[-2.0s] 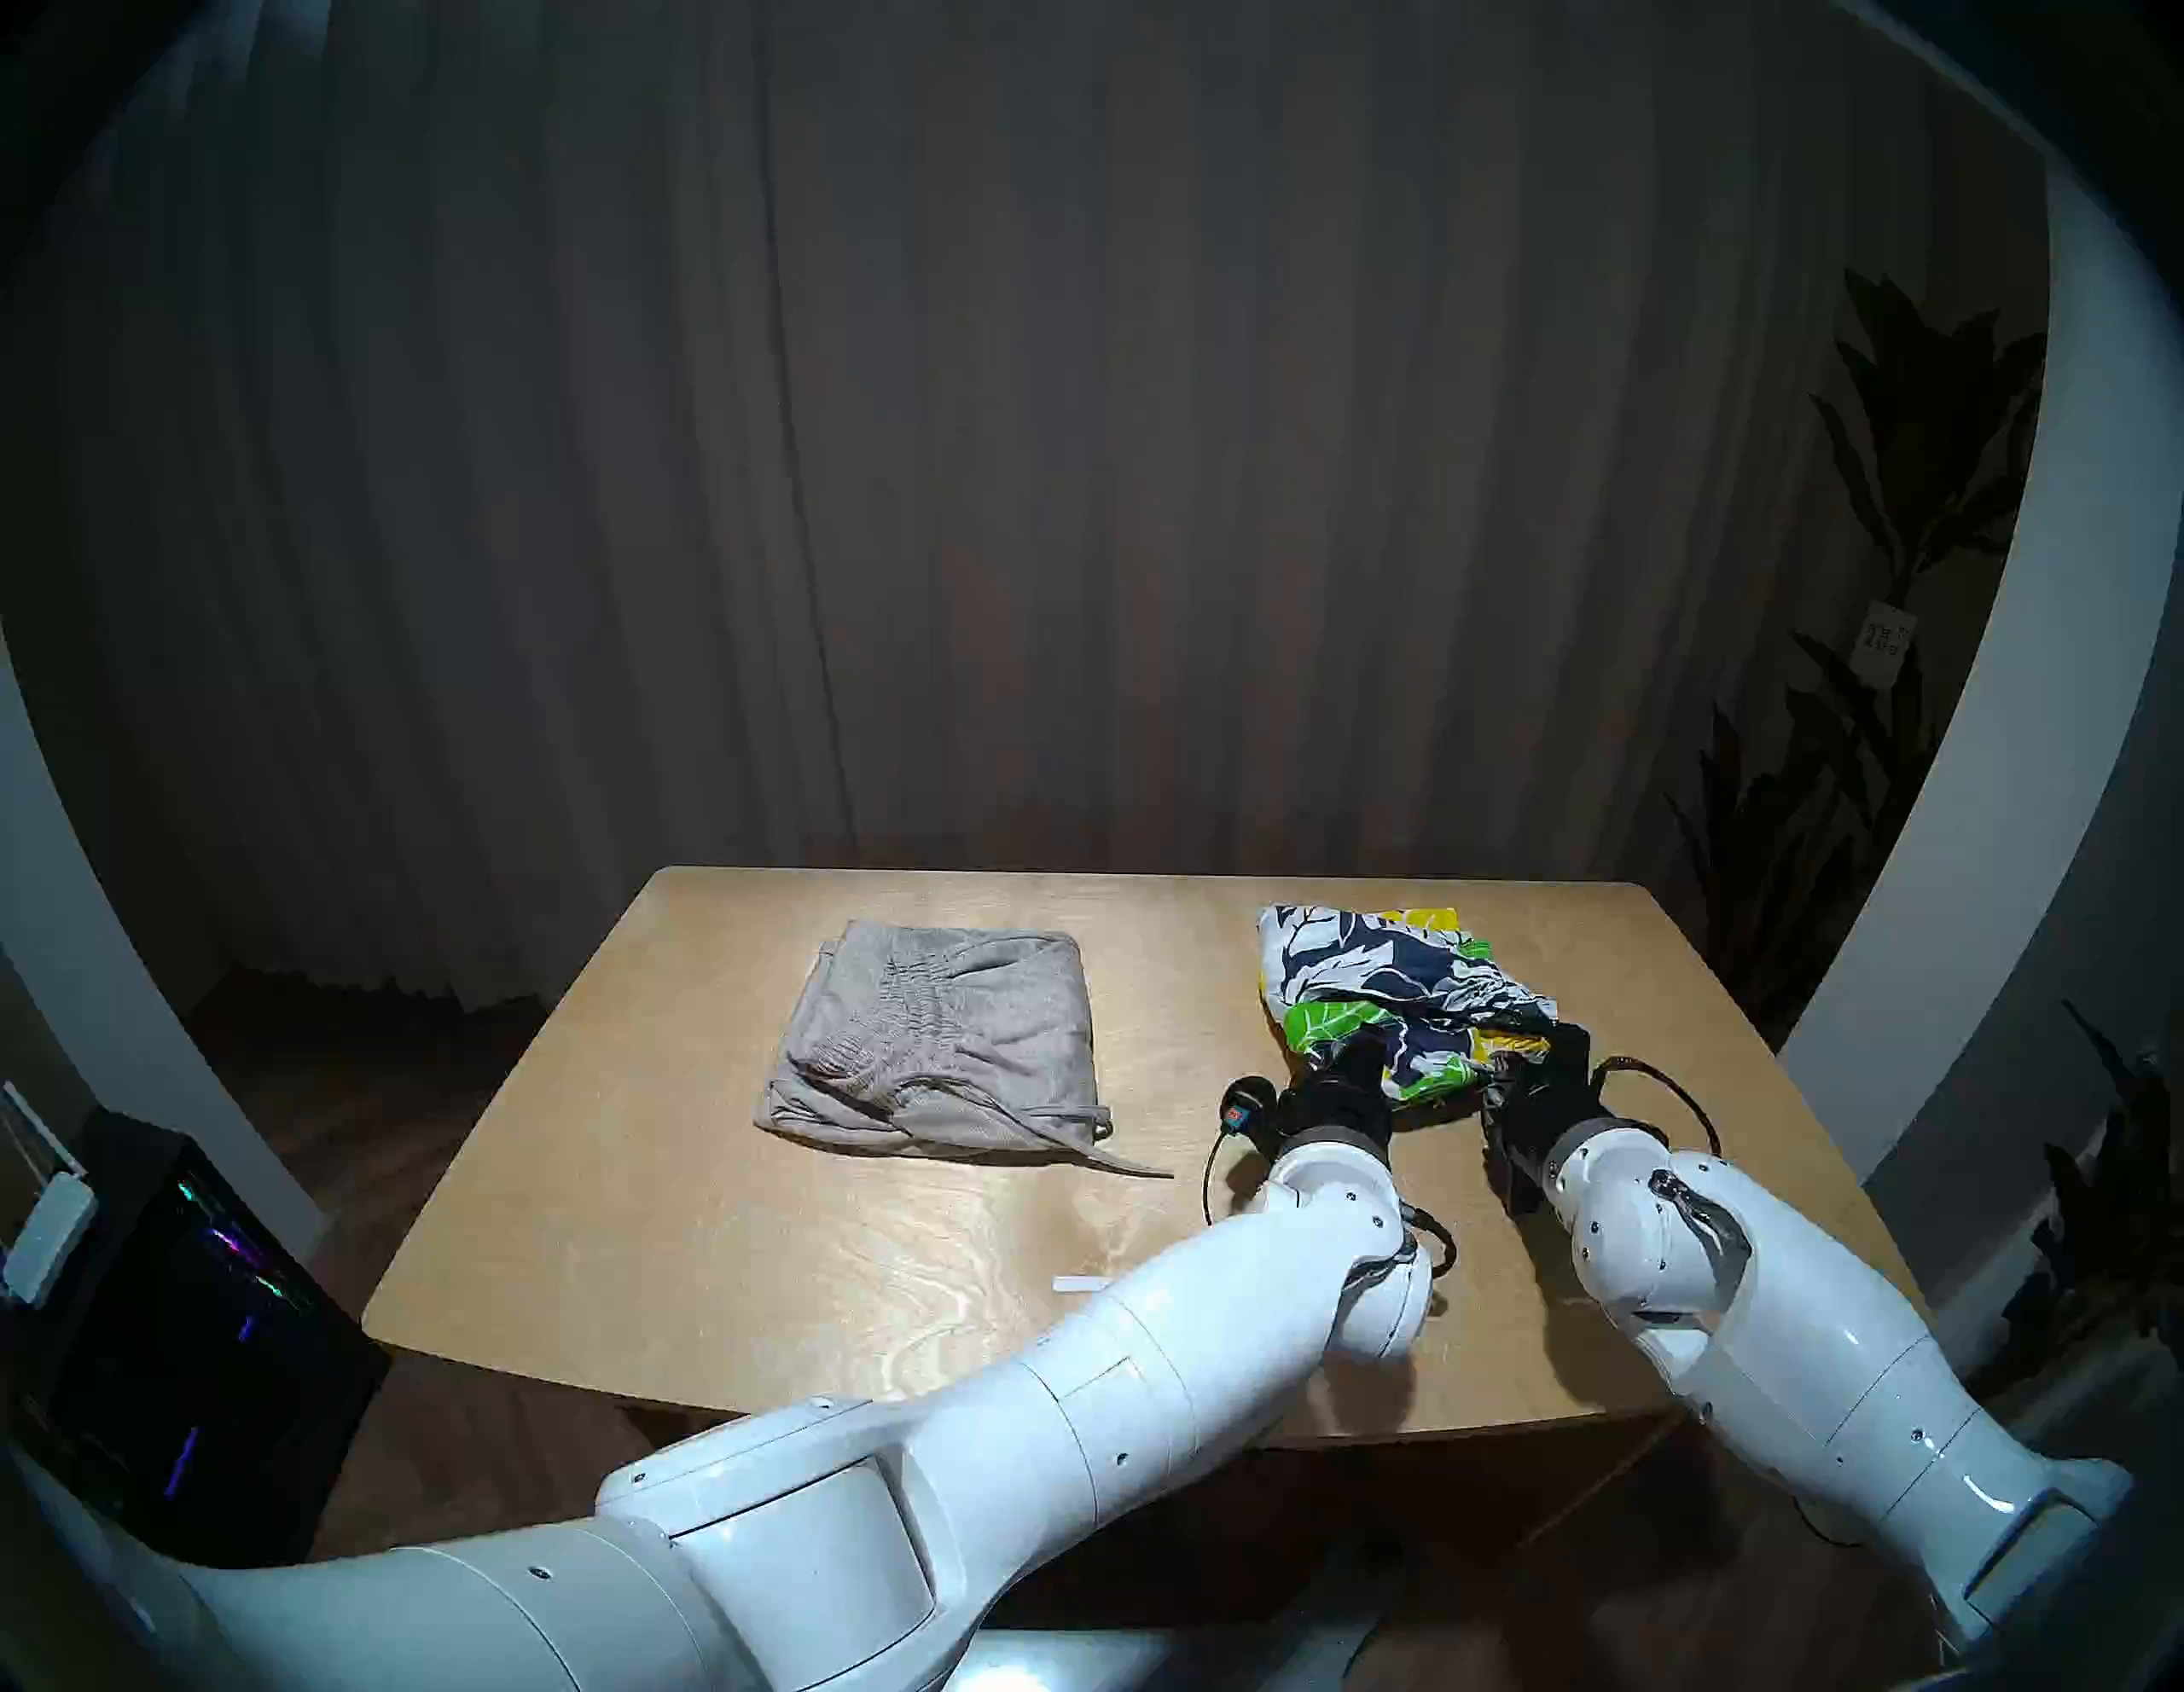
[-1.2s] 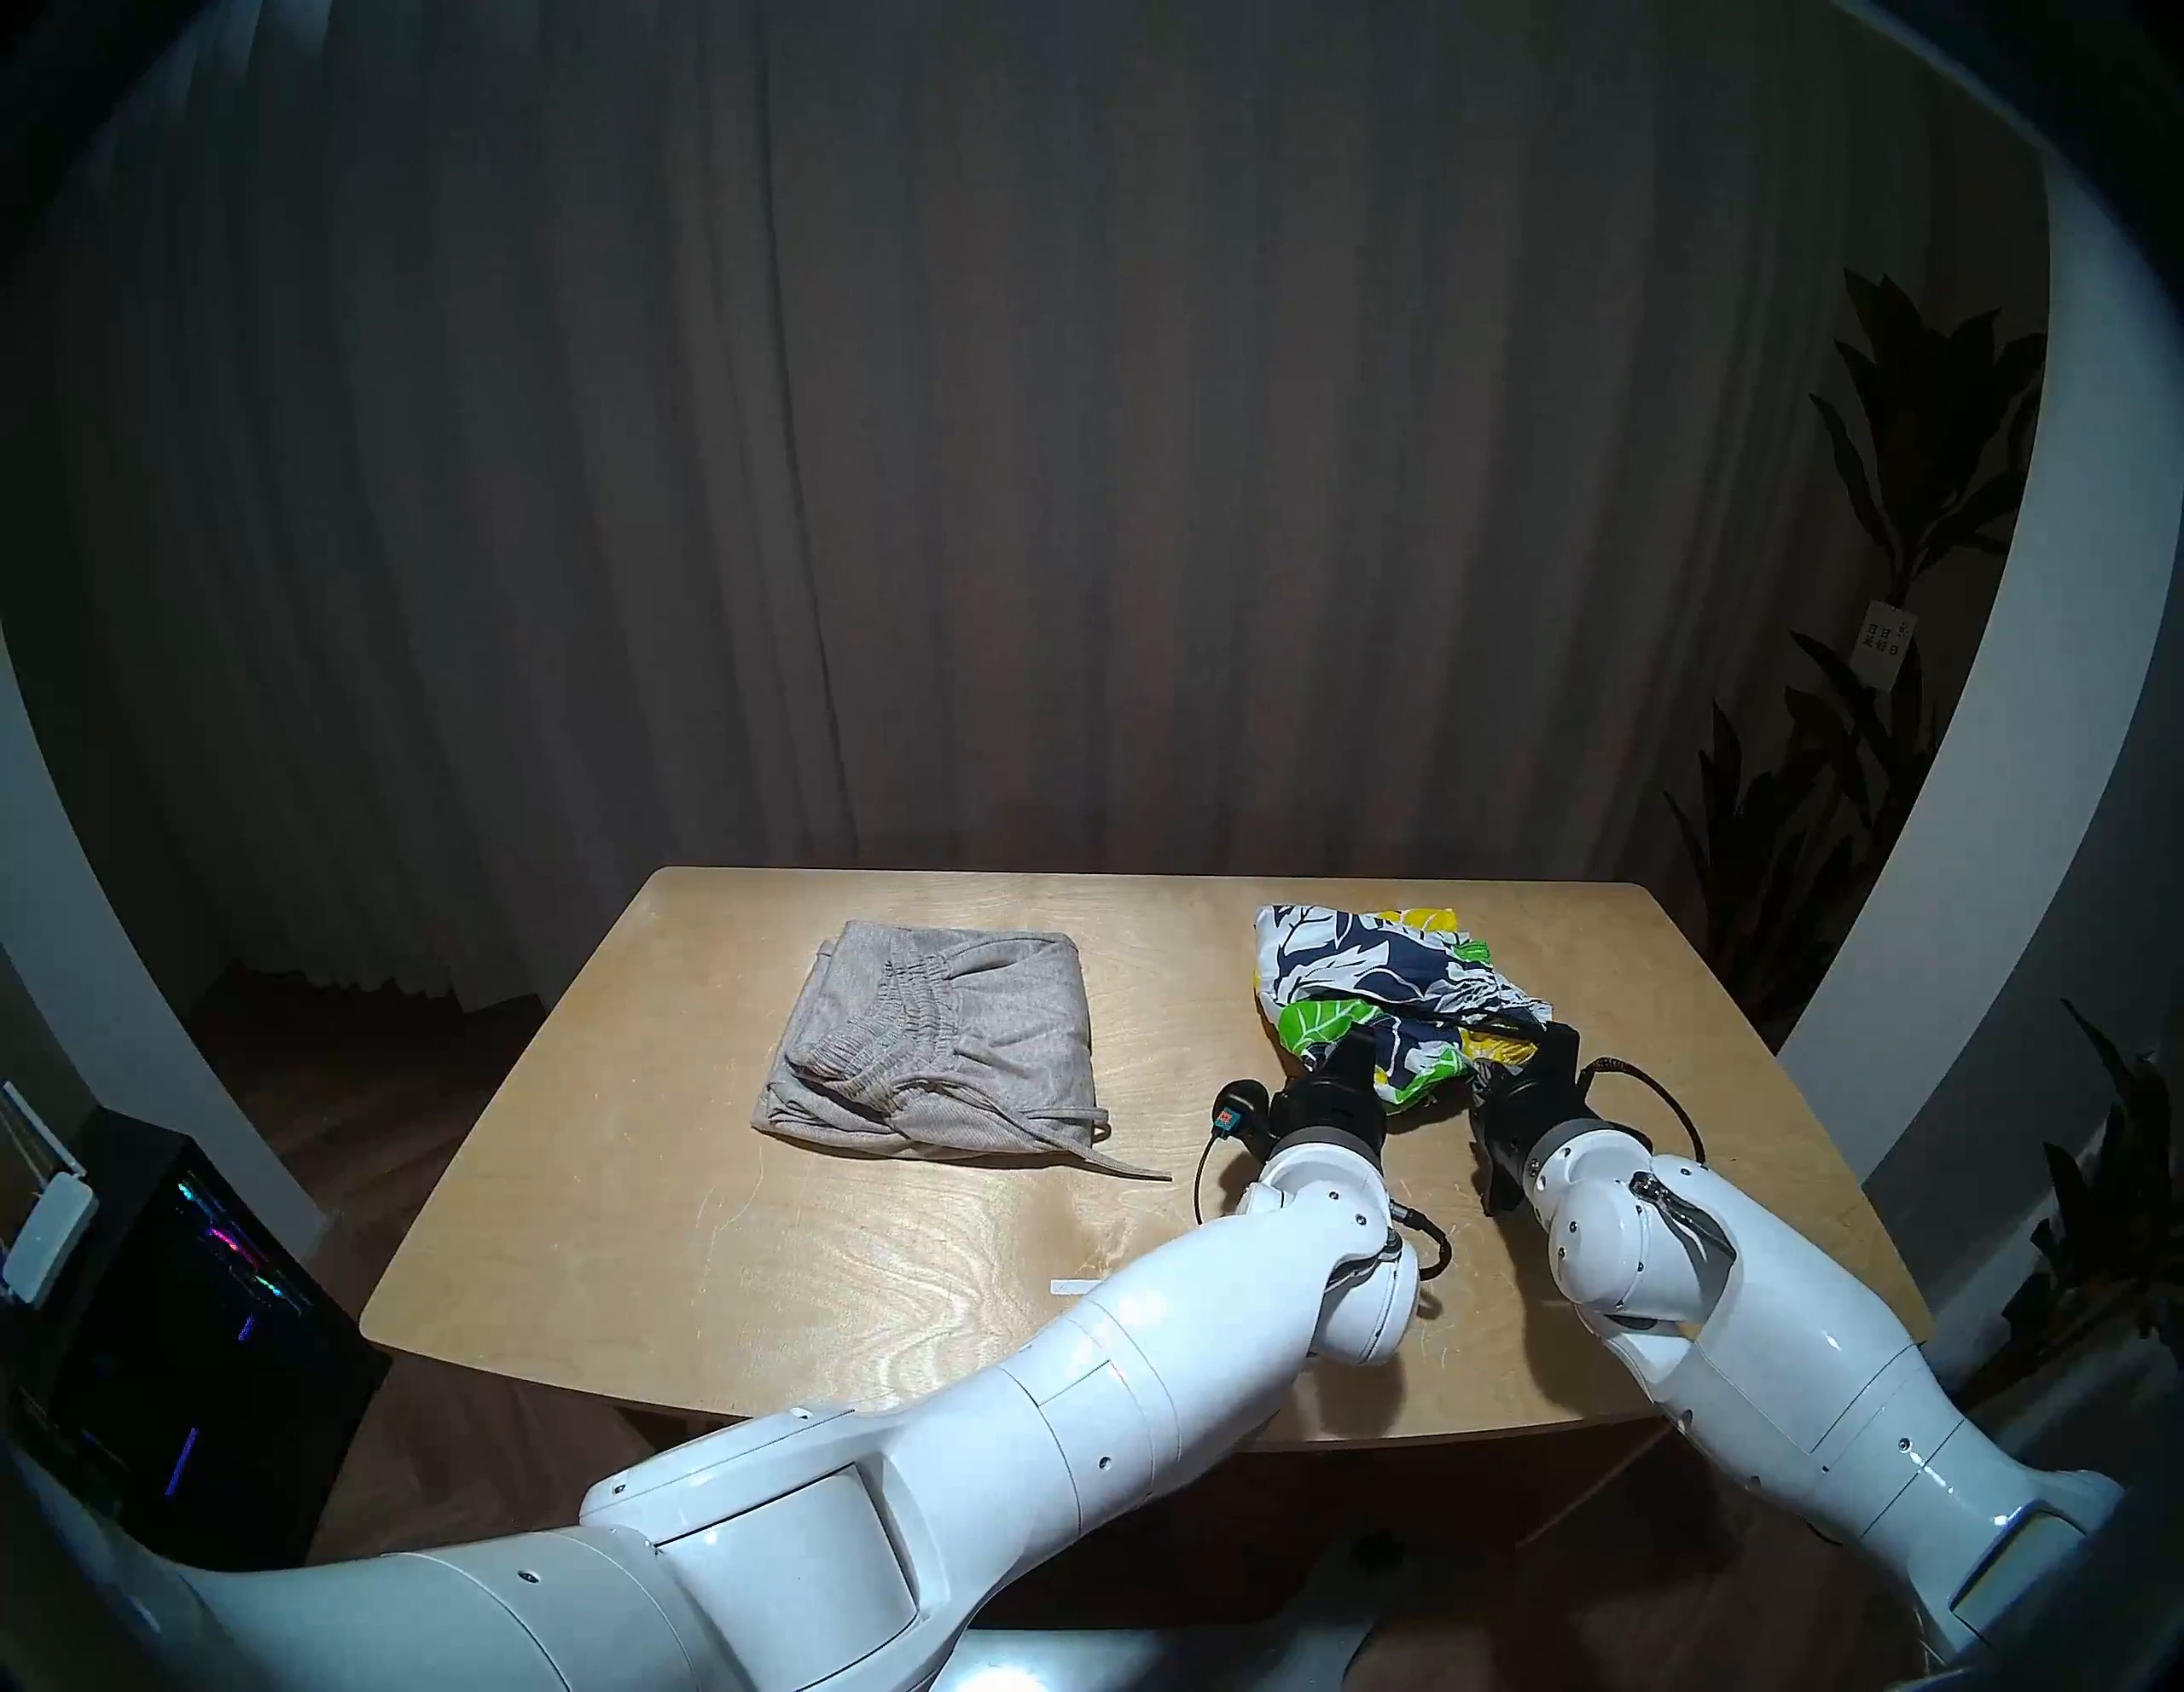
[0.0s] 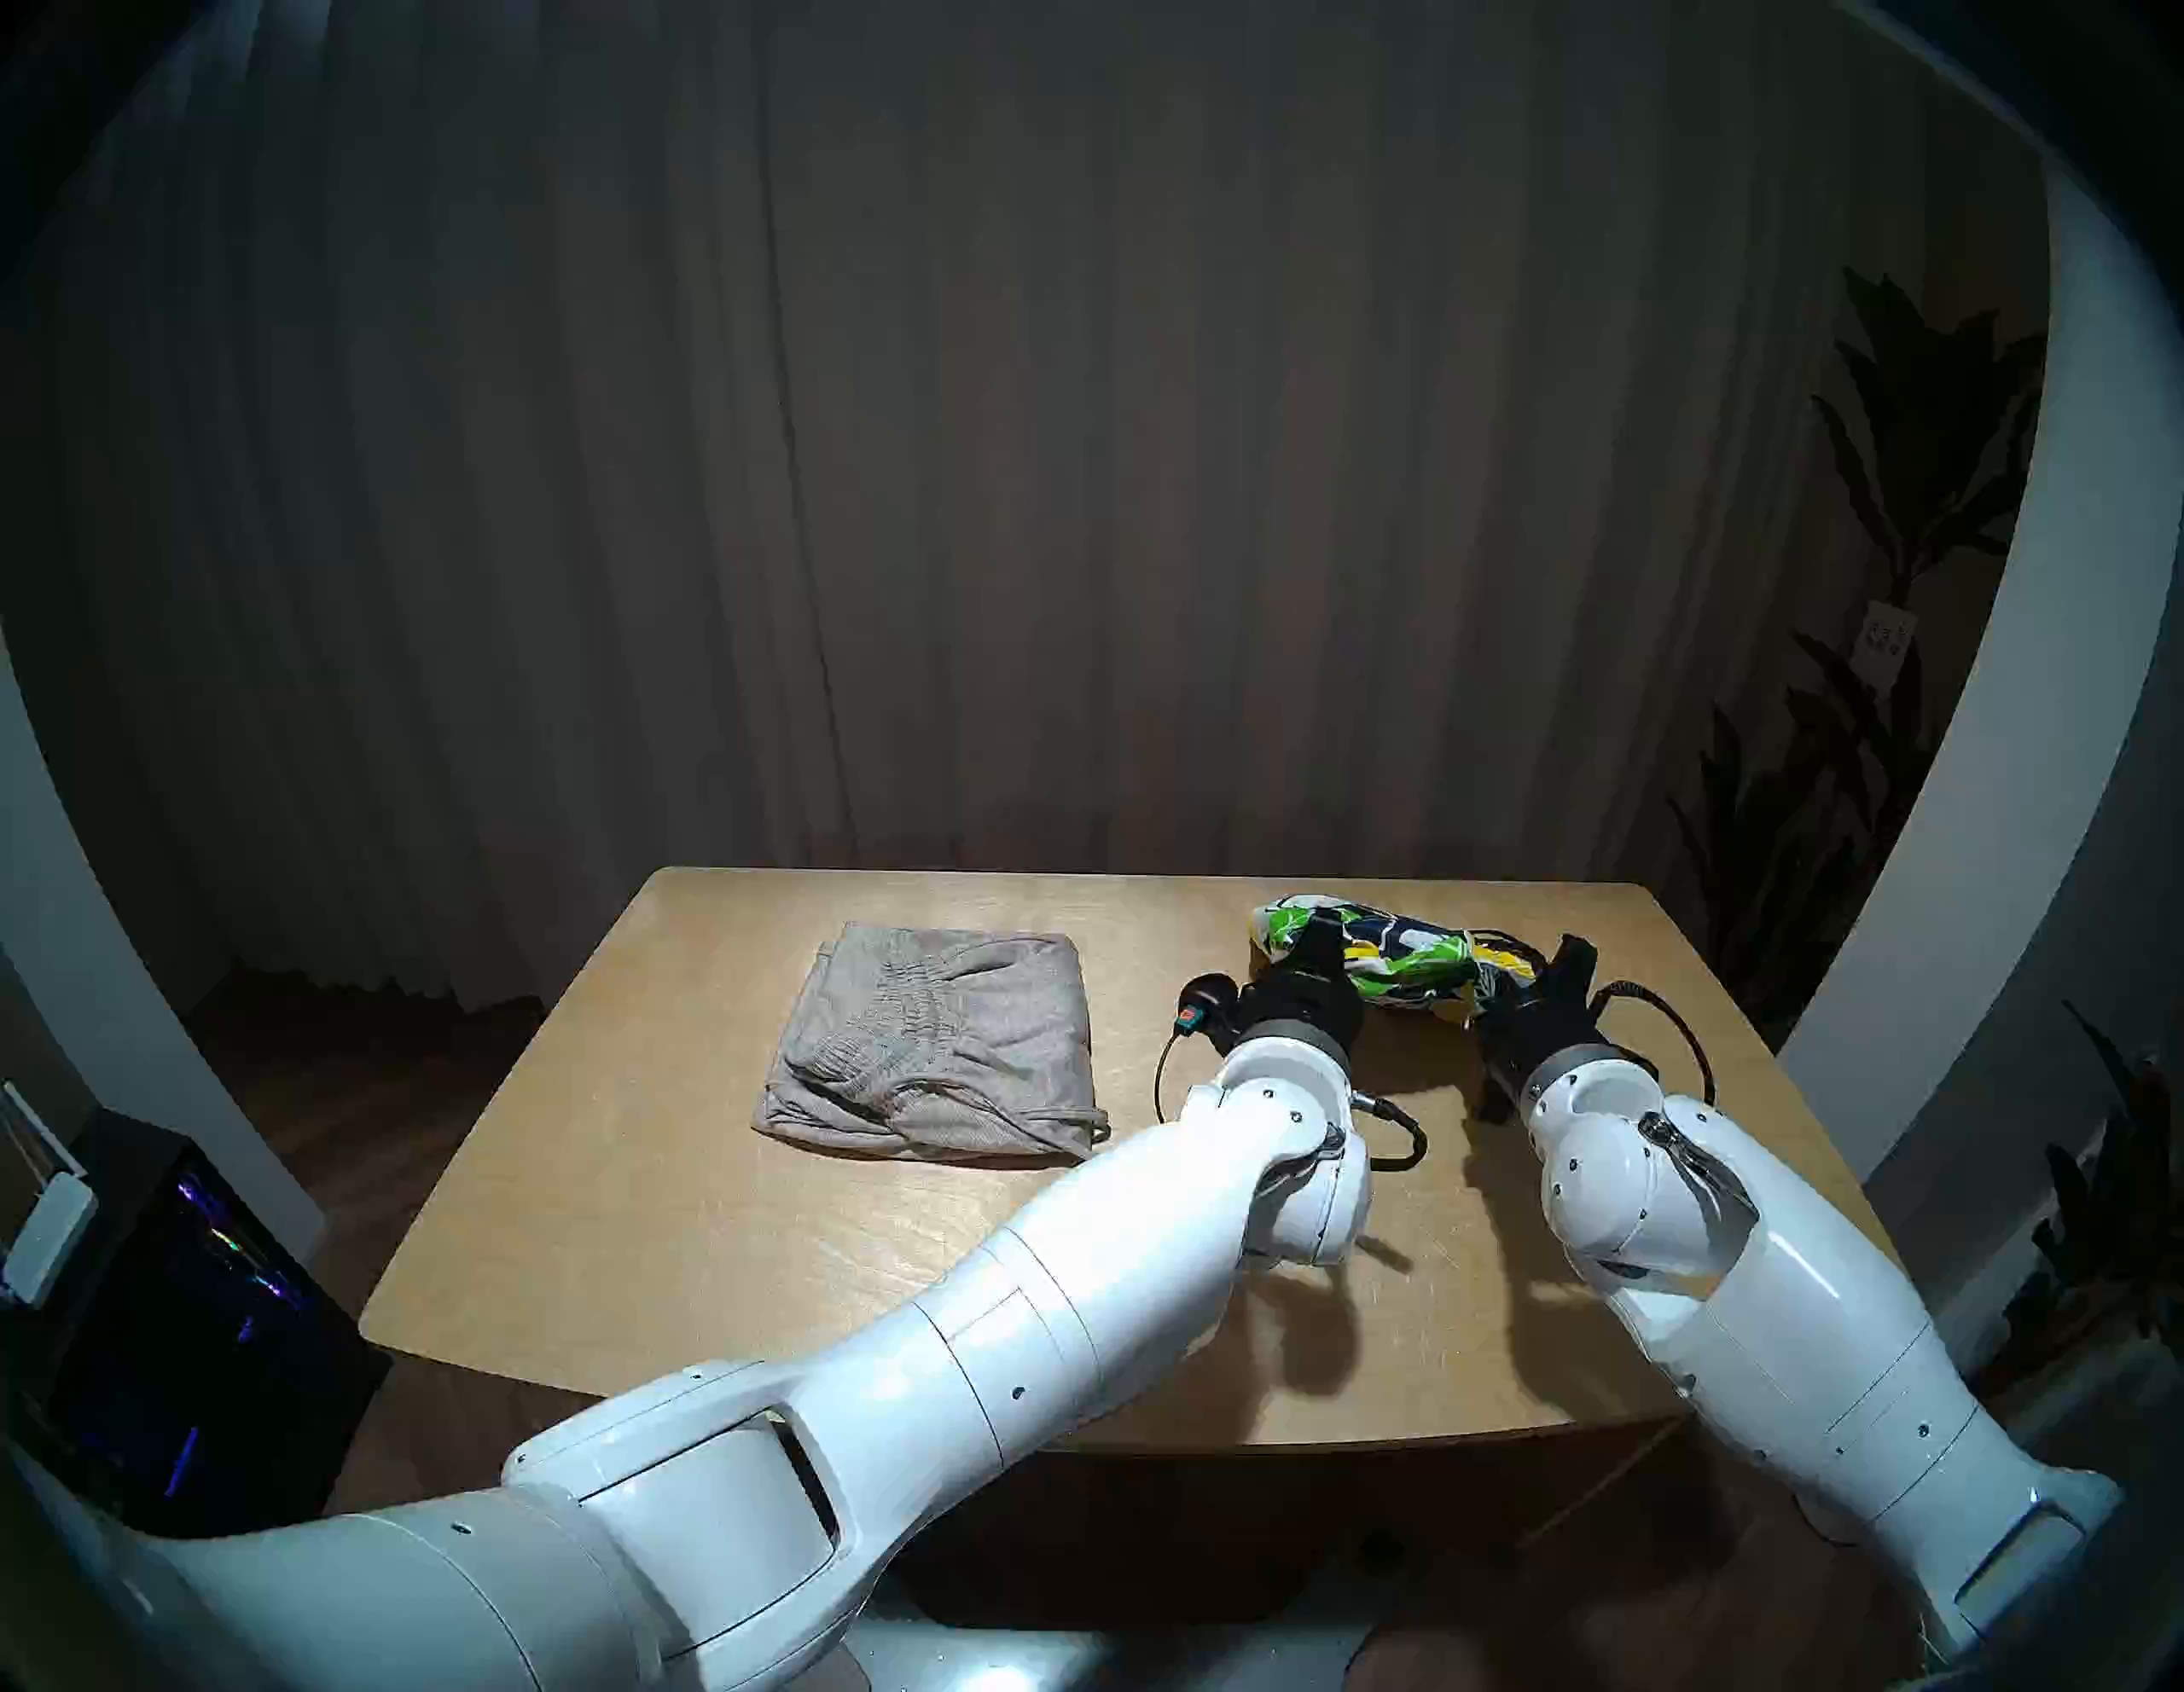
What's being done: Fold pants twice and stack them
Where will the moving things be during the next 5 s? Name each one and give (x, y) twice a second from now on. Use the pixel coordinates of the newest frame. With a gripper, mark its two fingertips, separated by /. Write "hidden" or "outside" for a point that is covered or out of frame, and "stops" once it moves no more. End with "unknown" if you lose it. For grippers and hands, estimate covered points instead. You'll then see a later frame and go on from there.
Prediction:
floral patterned shorts: (1386, 955) (1379, 935) (1344, 925) (1304, 894) (1252, 856) (1201, 839) (1133, 805) (1051, 798) (969, 819) (945, 836) (944, 888)
robot's left gripper: (1330, 939)/(1331, 936) (1321, 892)/(1322, 890) (1269, 842)/(1270, 840) (1230, 795)/(1231, 793) (1182, 746)/(1183, 743) (1116, 731)/(1117, 729) (1056, 693)/(1057, 691) (974, 681)/(975, 679) (896, 721)/(896, 718) (876, 759)/(876, 757) (852, 827)/(852, 825)
robot's right gripper: (1476, 966)/(1477, 964) (1466, 908)/(1467, 906) (1426, 879)/(1427, 876) (1394, 822)/(1395, 819) (1345, 774)/(1346, 771) (1282, 744)/(1284, 741) (1220, 708)/(1221, 705) (1135, 708)/(1136, 705) (1057, 728)/(1057, 725) (1018, 739)/(1018, 736) (1006, 838)/(1007, 835)

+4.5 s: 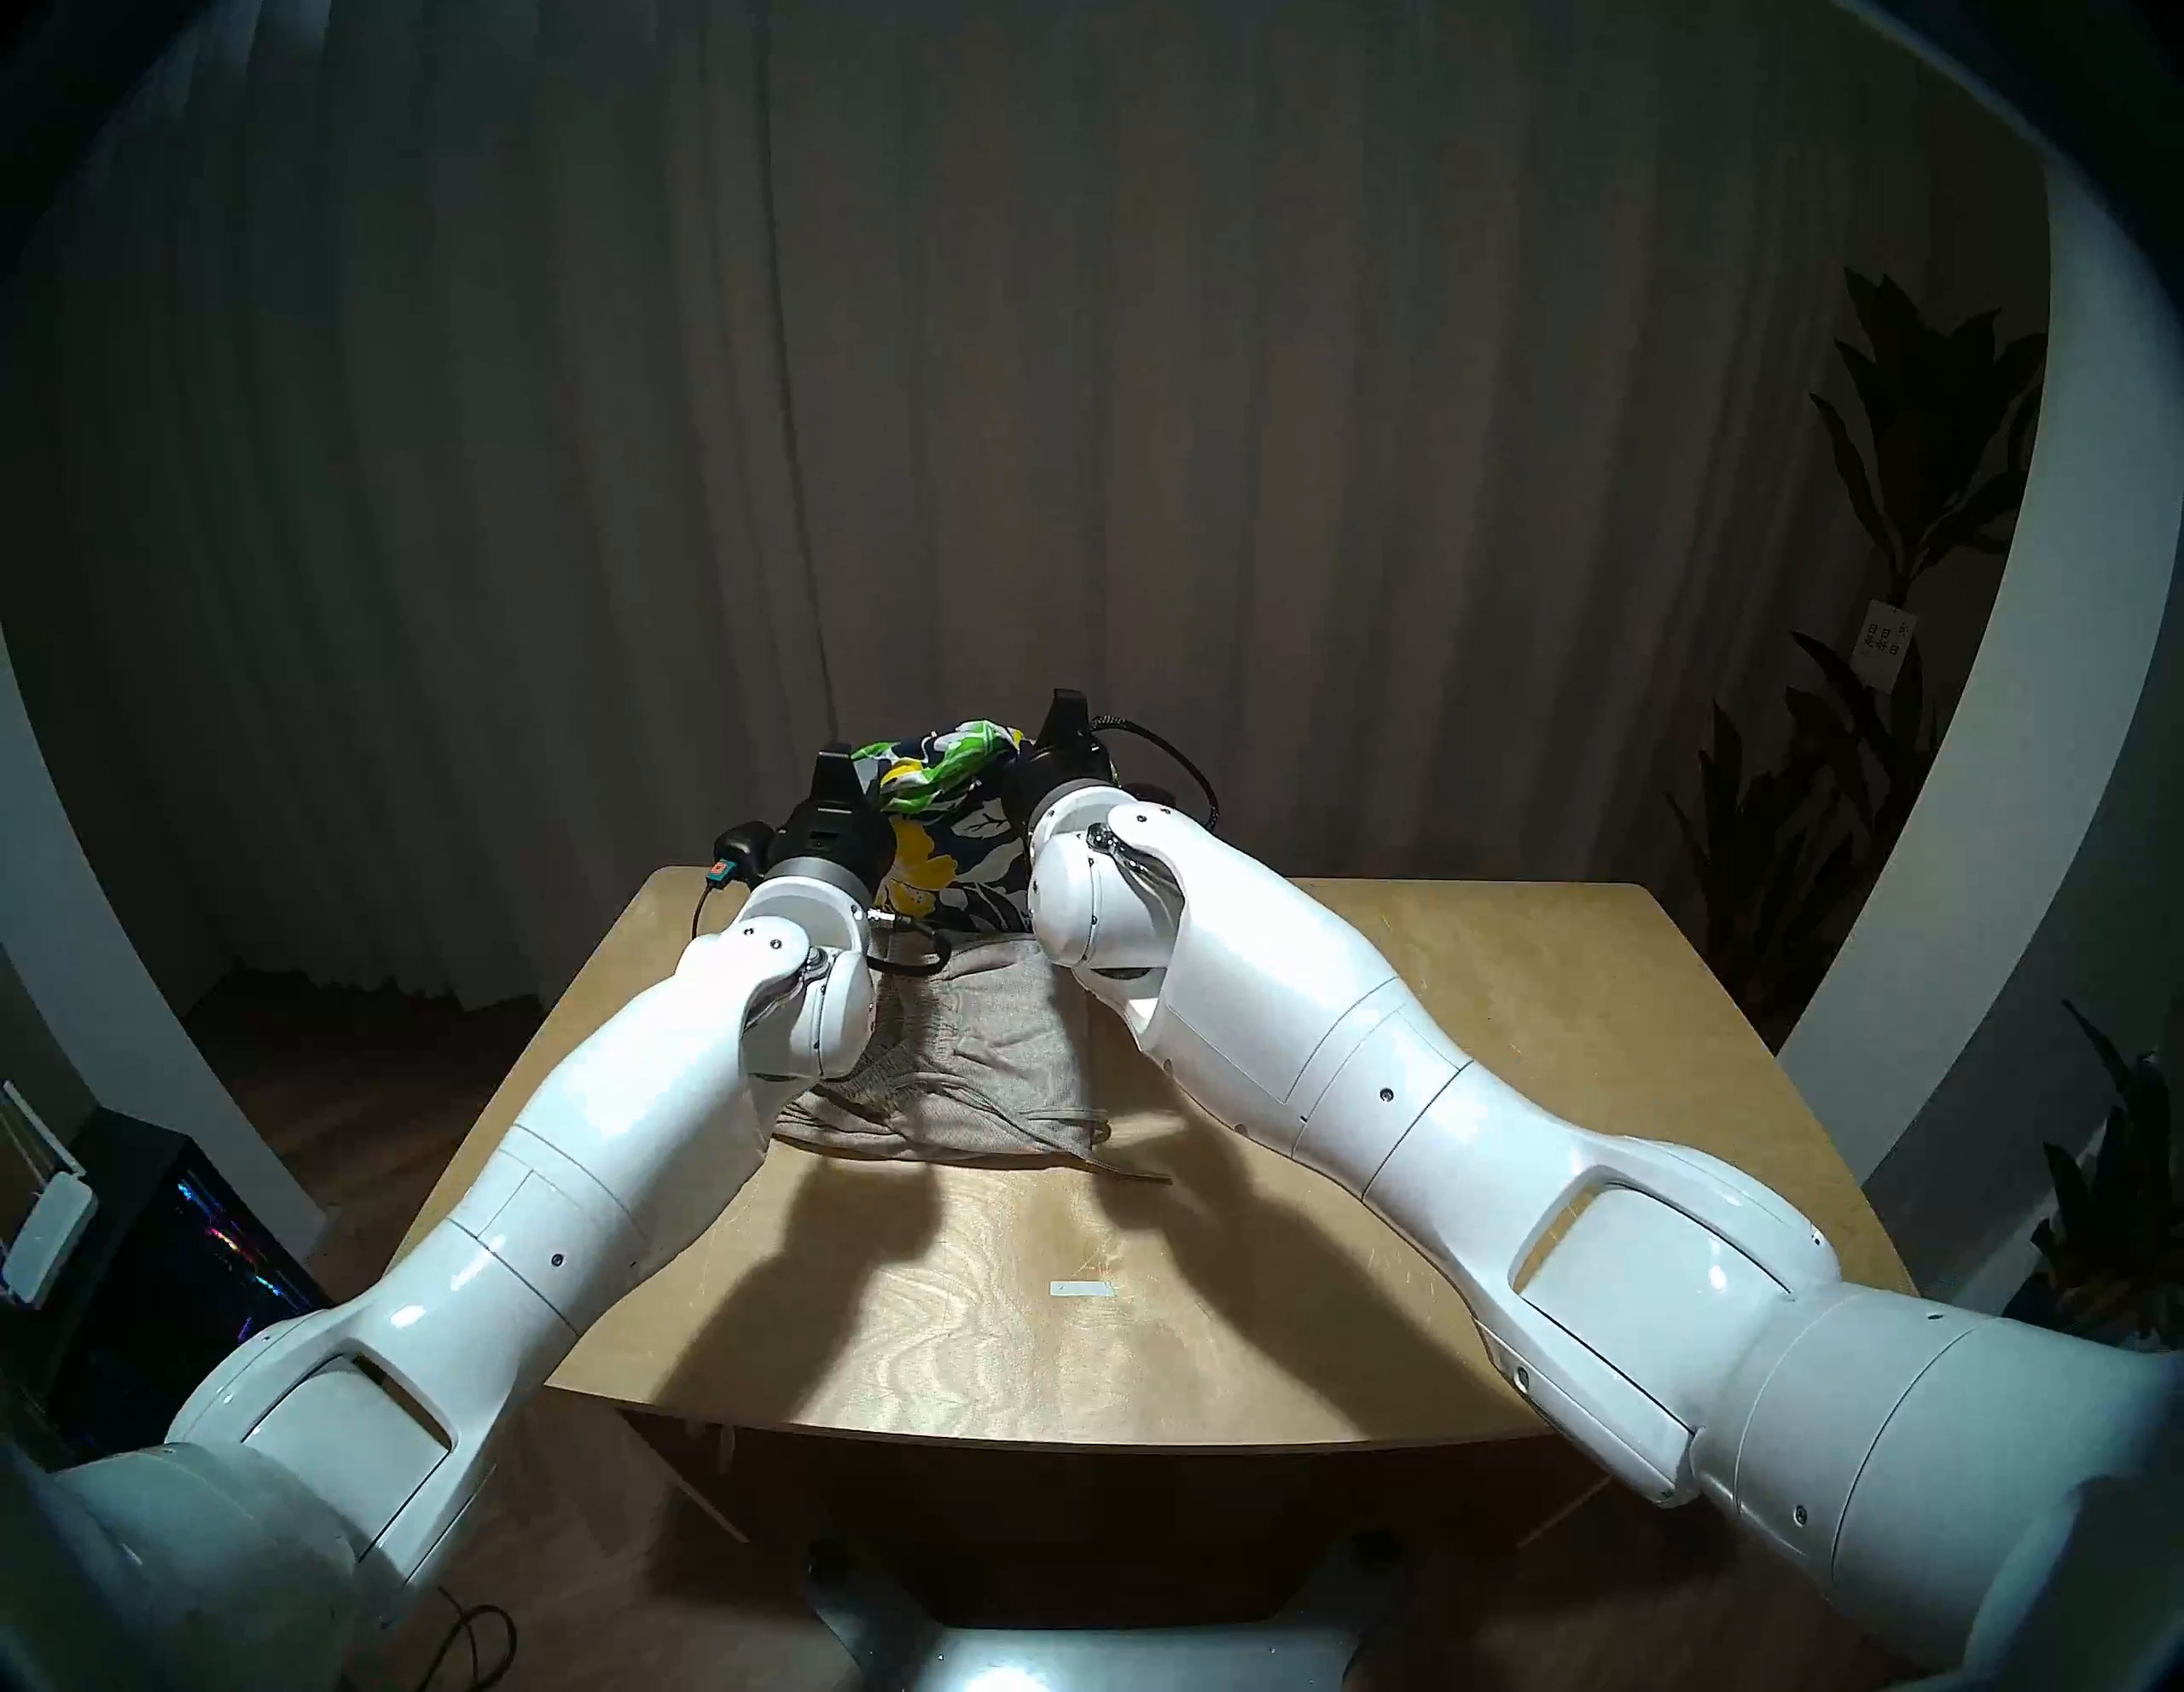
floral patterned shorts: (945, 836) (944, 888) (943, 941) (948, 973) (959, 992) (969, 1007) stops
robot's left gripper: (876, 759)/(876, 757) (852, 827)/(852, 825) (846, 956)/(846, 953) (840, 1020)/(840, 1017) (849, 1058)/(849, 1055) (862, 1085)/(862, 1082) (827, 1108)/(840, 1023) (754, 1114)/(767, 1022) (704, 1030)/(731, 947) (708, 1000)/(762, 948) (792, 964)/(859, 932)
robot's right gripper: (1018, 739)/(1018, 736) (1006, 838)/(1007, 835) (1007, 937)/(1008, 934) (1014, 981)/(1015, 978) (1023, 1059)/(1023, 1055) (1048, 1089)/(1048, 1086) (1014, 1134)/(1024, 1036) (974, 1238)/(979, 1129) (1049, 1042)/(1056, 936) (1227, 885)/(1220, 790) (1317, 826)/(1290, 747)

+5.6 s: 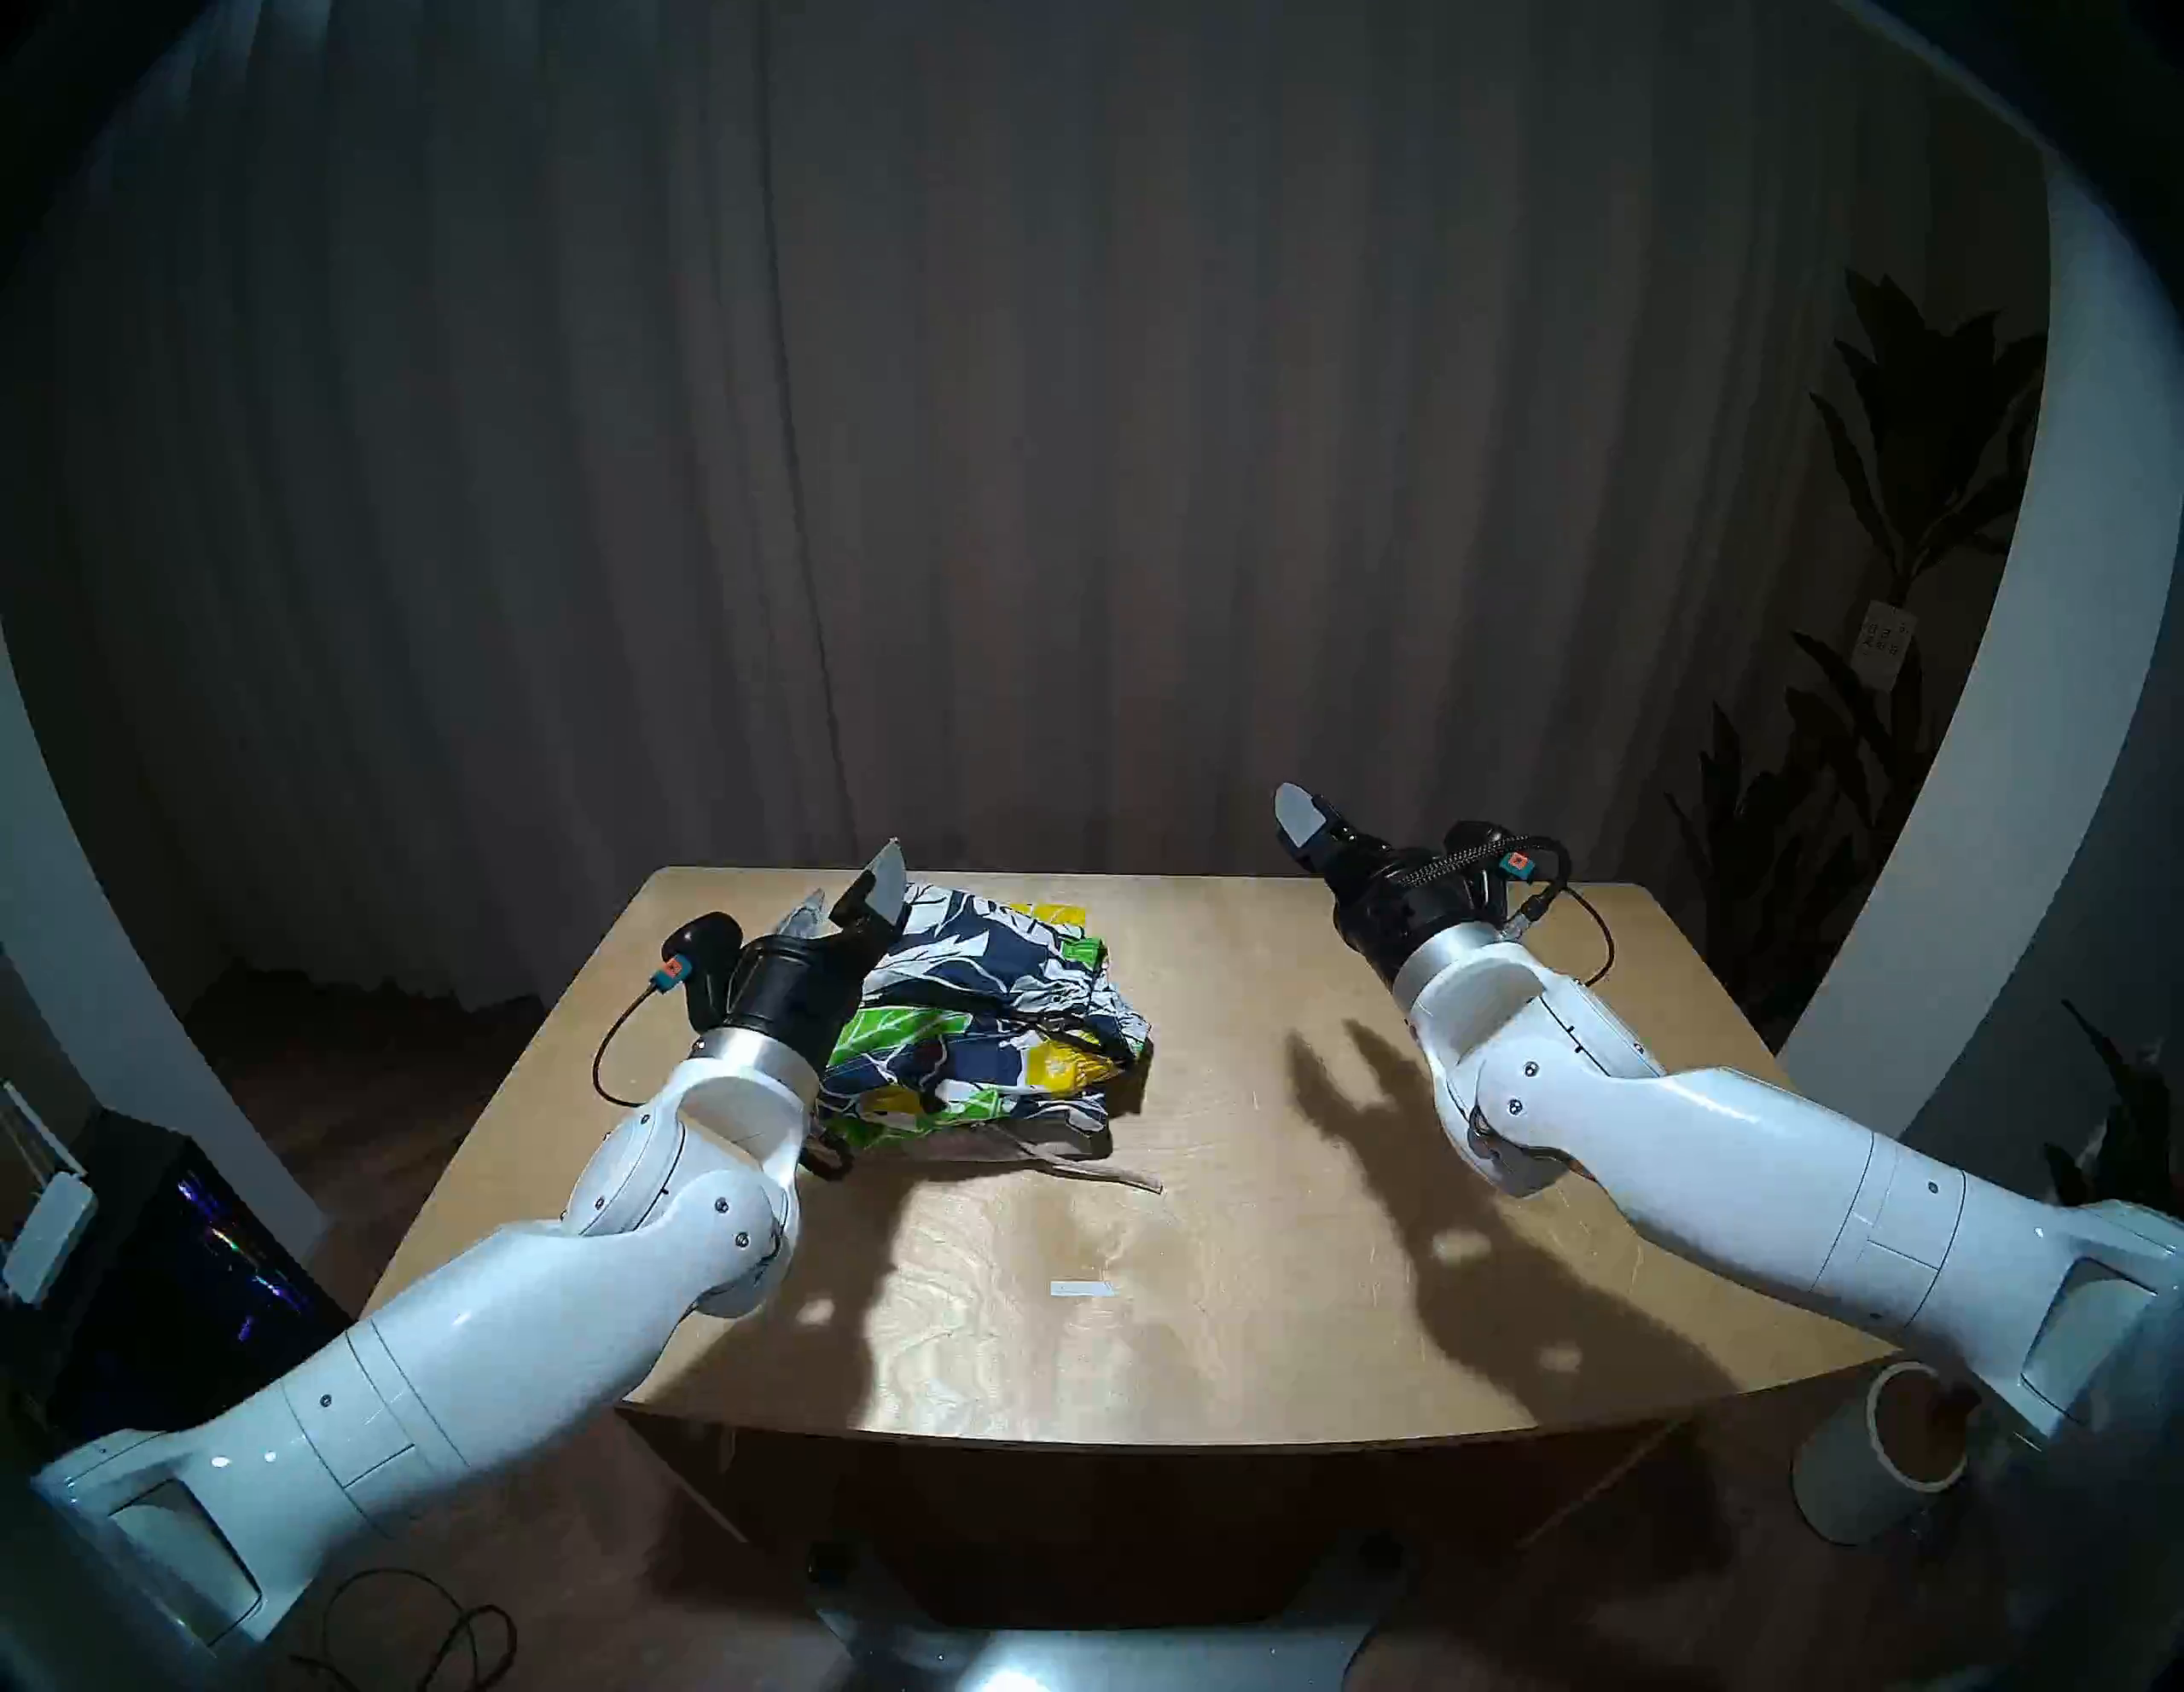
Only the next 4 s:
robot's left gripper: (828, 891)/(894, 851) (850, 891)/(934, 886) (862, 848)/(950, 864) (886, 844)/(972, 883) (765, 764)/(861, 780) (778, 771)/(871, 779) (796, 763)/(889, 768) (763, 792)/(855, 790) (745, 813)/(830, 798)
robot's right gripper: (1342, 831)/(1284, 785) (1351, 809)/(1281, 785) (1342, 782)/(1262, 783) (1411, 813)/(1328, 812) (1391, 806)/(1309, 820) (1393, 775)/(1317, 788) (1430, 811)/(1356, 805) stops

